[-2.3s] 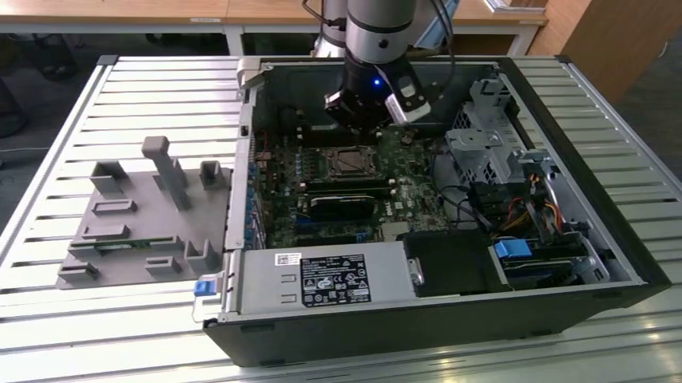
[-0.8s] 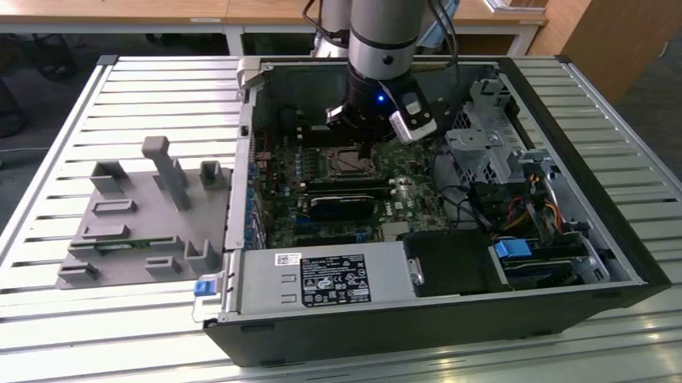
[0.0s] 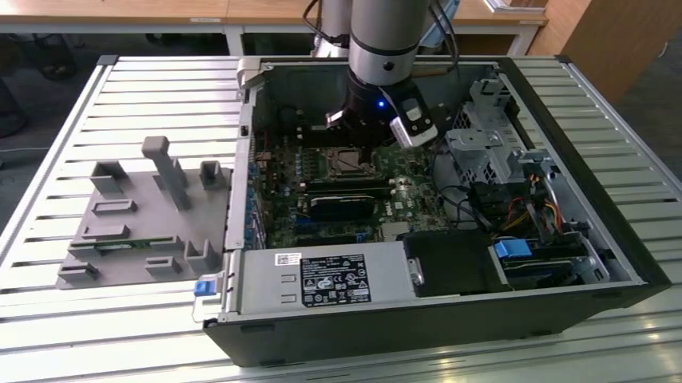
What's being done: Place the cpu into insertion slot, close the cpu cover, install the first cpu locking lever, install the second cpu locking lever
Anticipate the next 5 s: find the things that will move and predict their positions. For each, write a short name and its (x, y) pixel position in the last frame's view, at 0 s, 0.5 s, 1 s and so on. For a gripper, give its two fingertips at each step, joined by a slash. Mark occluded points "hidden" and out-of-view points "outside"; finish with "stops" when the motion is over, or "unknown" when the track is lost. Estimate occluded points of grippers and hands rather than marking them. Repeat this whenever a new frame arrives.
gripper: (364, 166)/(363, 166) (363, 168)/(362, 168) (361, 170)/(361, 170) (354, 170)/(354, 170) (345, 172)/(345, 172) (342, 174)/(342, 174) (341, 176)/(341, 176) (339, 177)/(339, 177) (338, 178)/(338, 178) stops

